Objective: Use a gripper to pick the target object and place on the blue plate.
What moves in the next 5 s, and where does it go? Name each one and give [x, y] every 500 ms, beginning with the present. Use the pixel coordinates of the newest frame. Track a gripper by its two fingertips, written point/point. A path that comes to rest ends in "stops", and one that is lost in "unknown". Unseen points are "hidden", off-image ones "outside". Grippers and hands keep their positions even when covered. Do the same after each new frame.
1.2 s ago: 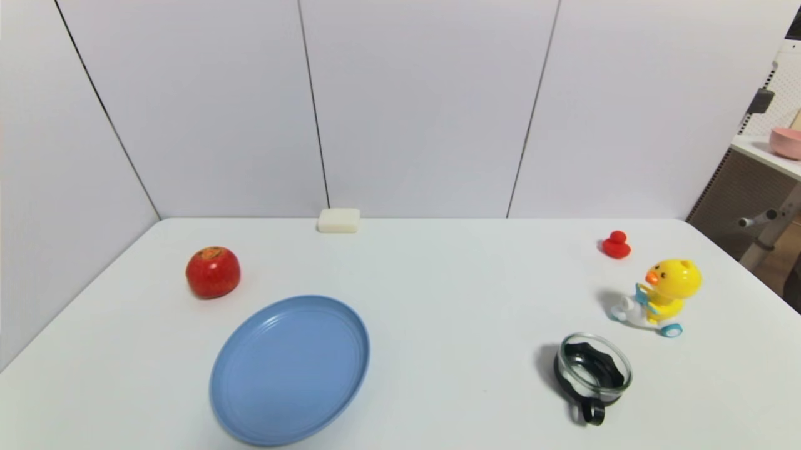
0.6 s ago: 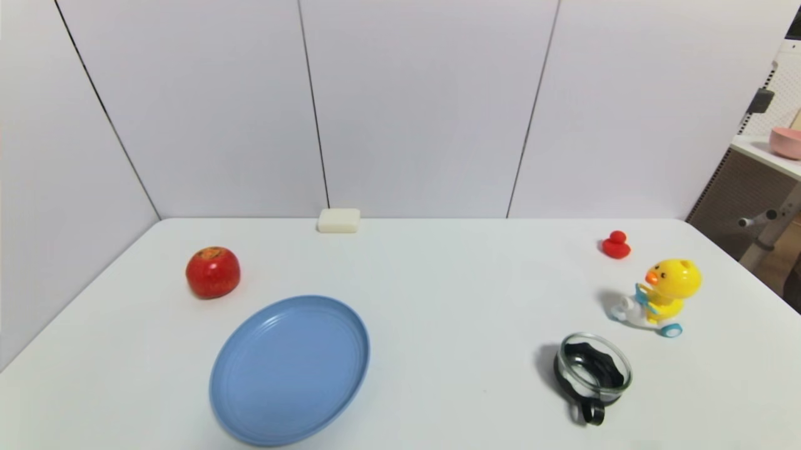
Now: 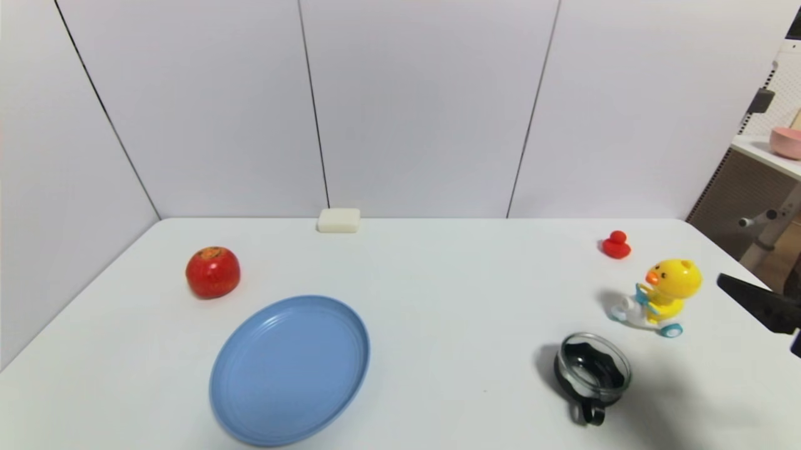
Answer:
yellow duck toy on scooter: [660, 297] [660, 297] [660, 297] [660, 297] [660, 297] [660, 297] [660, 297] [660, 295] [660, 293] [649, 245] [636, 190]
robot's right gripper: [709, 272]/[792, 276] [658, 267]/[732, 271] [650, 295]/[723, 299] [631, 293]/[699, 298] [622, 291]/[687, 296] [615, 286]/[679, 292] [611, 283]/[673, 288] [618, 280]/[659, 284] [624, 279]/[652, 281] [632, 254]/[661, 257] [597, 177]/[625, 178]

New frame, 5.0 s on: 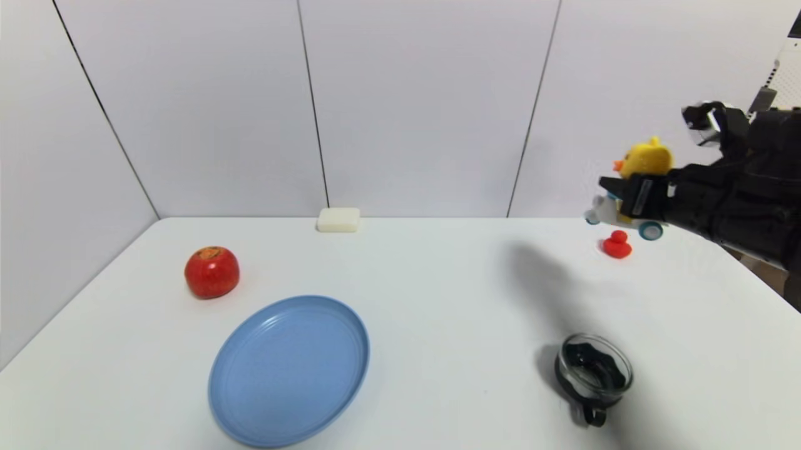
yellow duck toy on scooter: [636, 190] [497, 224] [358, 259] [306, 297] [260, 331] [263, 341] [274, 339] stops
robot's right gripper: [597, 177]/[625, 178] [444, 173]/[469, 168] [322, 254]/[351, 240] [249, 319]/[282, 298] [225, 323]/[260, 303] [228, 338]/[283, 303] [263, 338]/[327, 296] [407, 292]/[466, 261] [591, 278]/[660, 266] [739, 372]/outside outside

